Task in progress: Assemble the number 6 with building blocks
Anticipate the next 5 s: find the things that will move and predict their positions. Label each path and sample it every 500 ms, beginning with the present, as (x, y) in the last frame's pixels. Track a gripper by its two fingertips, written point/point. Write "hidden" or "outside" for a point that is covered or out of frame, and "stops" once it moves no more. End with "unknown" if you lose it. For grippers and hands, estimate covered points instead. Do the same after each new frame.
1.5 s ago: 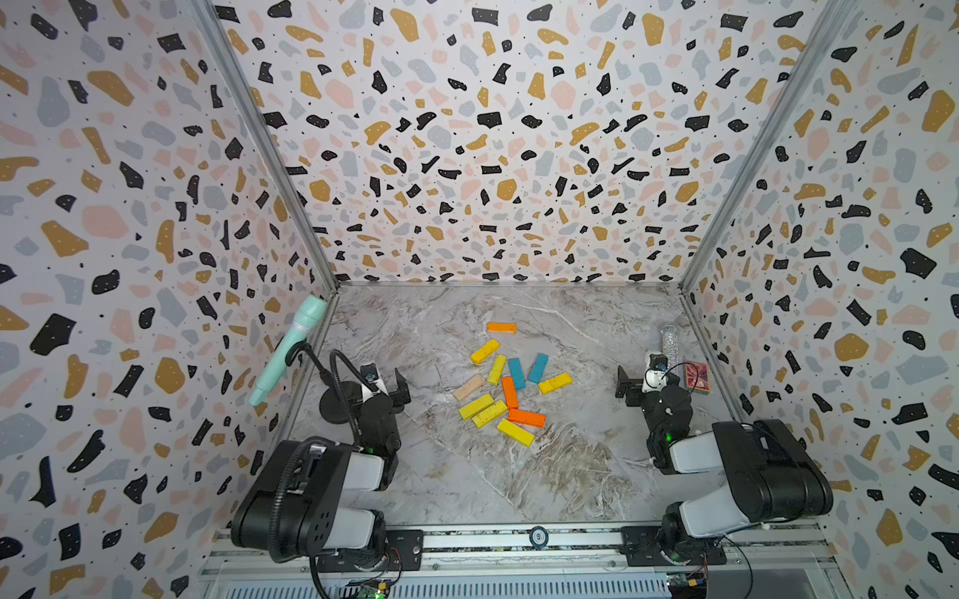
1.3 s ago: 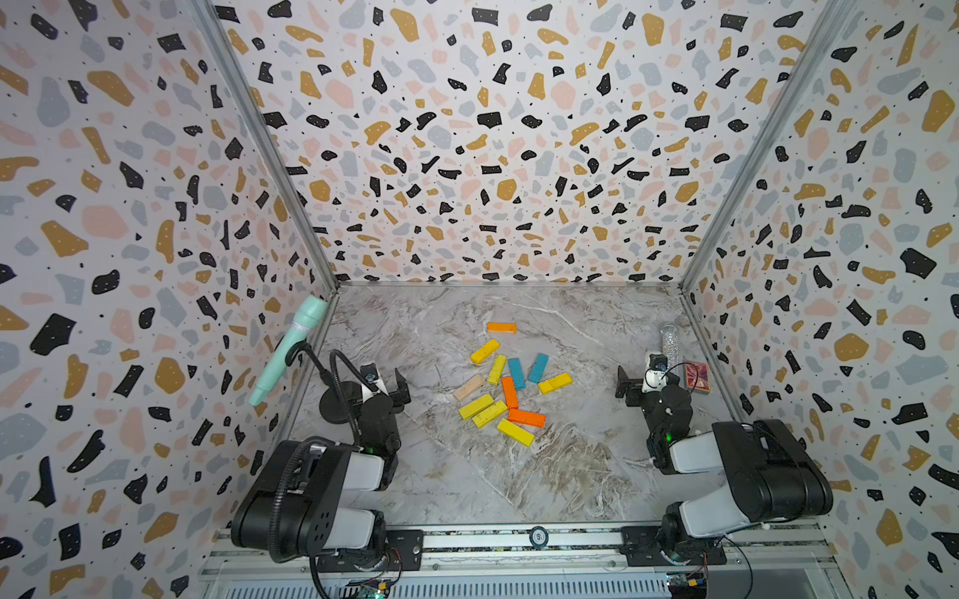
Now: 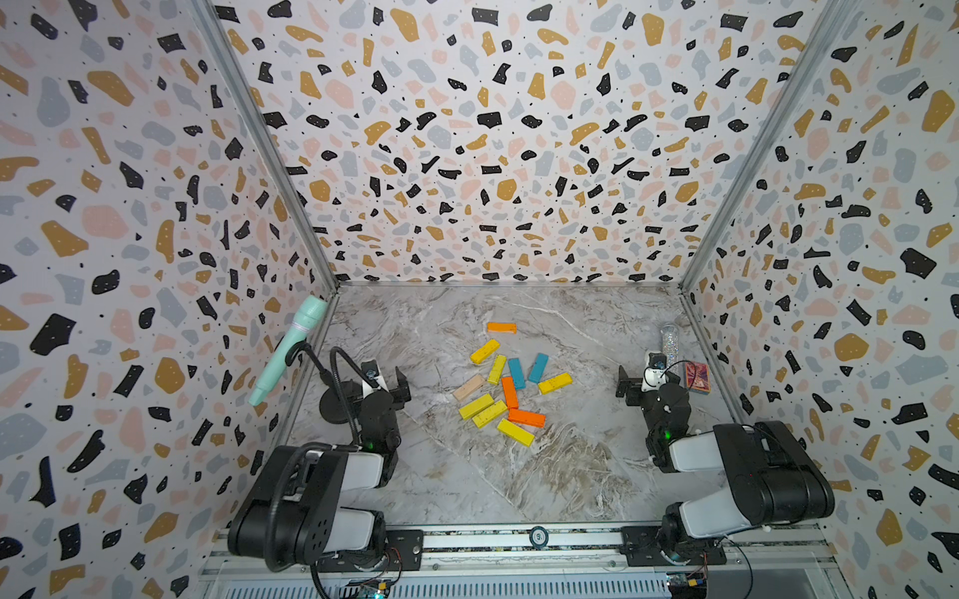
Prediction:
yellow block: (554, 383) hidden hidden hidden hidden hidden hidden (584, 362) (584, 362) hidden hidden
robot's left gripper: (353, 381)/(393, 370) (394, 356)/(434, 352) (400, 368)/(439, 365) stops
robot's right gripper: (621, 367)/(658, 367) (558, 350)/(589, 339) (537, 379)/(565, 365) (536, 387)/(564, 373) (537, 387)/(565, 374) (564, 367)/(594, 364) (567, 361)/(599, 359) (570, 354)/(602, 352) (562, 355)/(588, 355) (527, 362)/(551, 360) (527, 365)/(549, 362)

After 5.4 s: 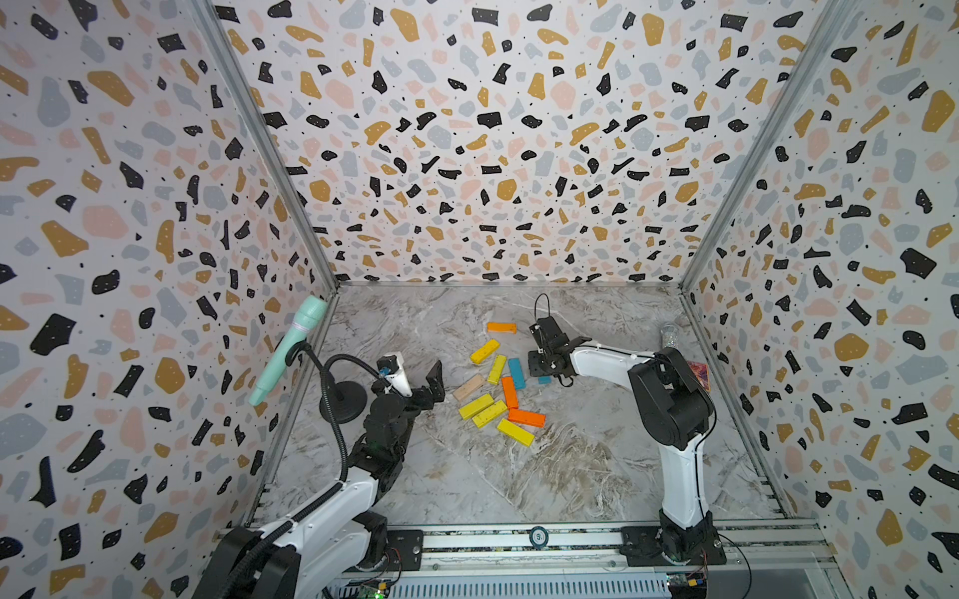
teal block: (542, 368) (556, 376) stops
robot's left gripper: (398, 368)/(437, 364) (412, 368)/(449, 369) (415, 369)/(452, 371) (432, 361)/(453, 361) (493, 360)/(512, 360) (518, 372)/(535, 372) (522, 373)/(538, 373) (525, 373)/(541, 373) (539, 373)/(541, 373) (542, 377)/(543, 377) (546, 380)/(547, 380)
robot's right gripper: (534, 365)/(545, 364) (552, 373)/(562, 373) (555, 375)/(565, 375) (561, 359)/(586, 362) (582, 342)/(605, 346) (574, 348)/(597, 350) (570, 353)/(594, 354) (570, 357)/(593, 356) (586, 347)/(610, 352) (582, 357)/(604, 362) (575, 357)/(597, 362)

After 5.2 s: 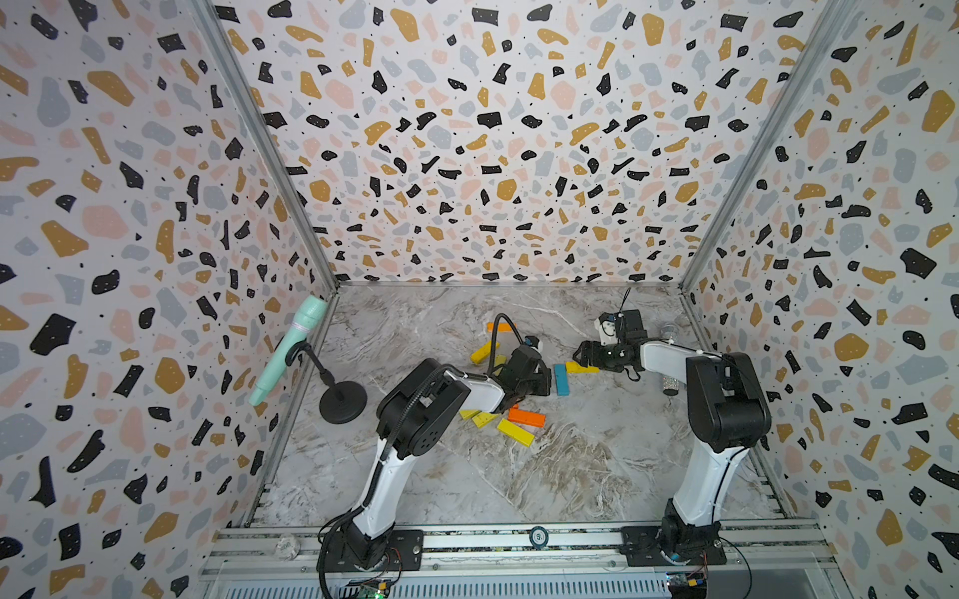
teal block: hidden hidden hidden hidden (517, 373) (517, 373) (519, 373) (527, 375) (536, 377) (559, 401) (572, 419)
robot's left gripper: (551, 379)/(552, 379) (555, 375)/(556, 375) (553, 373)/(554, 373) (543, 350)/(550, 351) (442, 338)/(481, 336) (424, 380)/(461, 375) (425, 372)/(463, 370) (426, 374)/(464, 374) (433, 372)/(471, 374) (449, 377)/(484, 384) (457, 379)/(491, 387)
robot's right gripper: (573, 357)/(595, 361) (572, 356)/(595, 361) (572, 356)/(595, 361) (579, 345)/(602, 345) (529, 413)/(547, 398) (516, 391)/(535, 382) (513, 372)/(531, 366) (511, 369)/(527, 365) (519, 372)/(528, 369) (556, 396)/(567, 395) (565, 415)/(576, 415)

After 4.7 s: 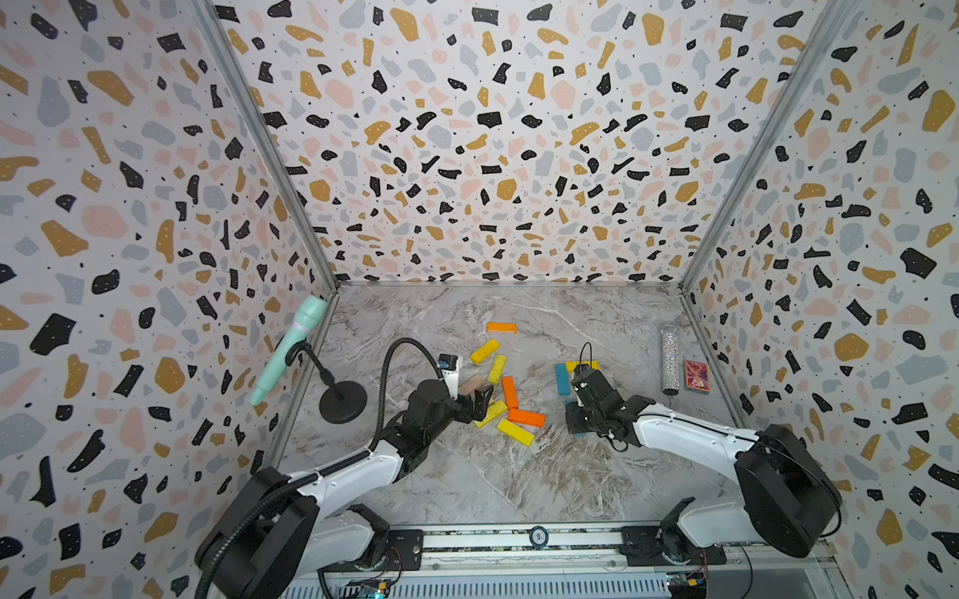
robot's left gripper: (454, 380)/(489, 388) (457, 379)/(491, 386) (474, 382)/(491, 386) (510, 393)/(515, 395) (543, 402)/(543, 402) (553, 413)/(554, 413) (555, 415)/(556, 416) (556, 410)/(557, 411) stops
robot's right gripper: (568, 415)/(578, 414) (565, 418)/(575, 418) (561, 414)/(580, 414) (583, 443)/(588, 444) (579, 449)/(583, 449) (578, 450)/(580, 450) (575, 443)/(577, 444) stops

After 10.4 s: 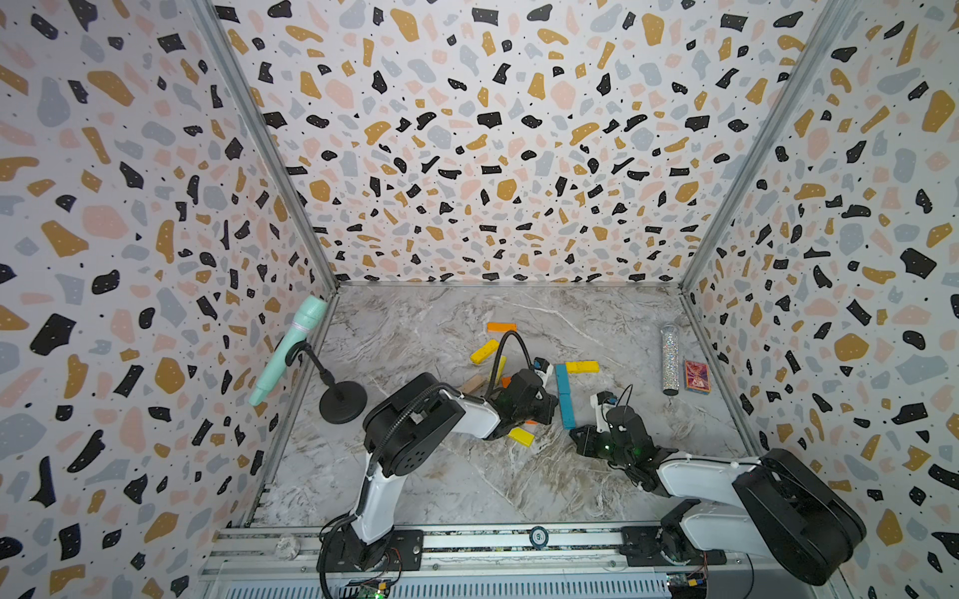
orange block: (509, 392) (509, 392) (509, 392) (509, 392) (509, 392) (510, 392) (516, 389) (529, 380) (585, 390) (604, 403) (605, 404)
robot's left gripper: (556, 403)/(557, 403) (555, 401)/(556, 401) (555, 401)/(556, 401) (546, 349)/(559, 352) (415, 366)/(452, 360) (410, 367)/(447, 360) (412, 367)/(449, 360) (415, 366)/(452, 361) (423, 365)/(459, 363) stops
robot's right gripper: (572, 432)/(573, 433) (578, 439)/(579, 440) (578, 440)/(579, 440) (565, 394)/(574, 391) (508, 376)/(524, 370) (500, 387)/(516, 380) (502, 389)/(514, 384) (519, 375)/(528, 372) (587, 388)/(597, 388) (598, 395)/(611, 398) (591, 410)/(608, 414)

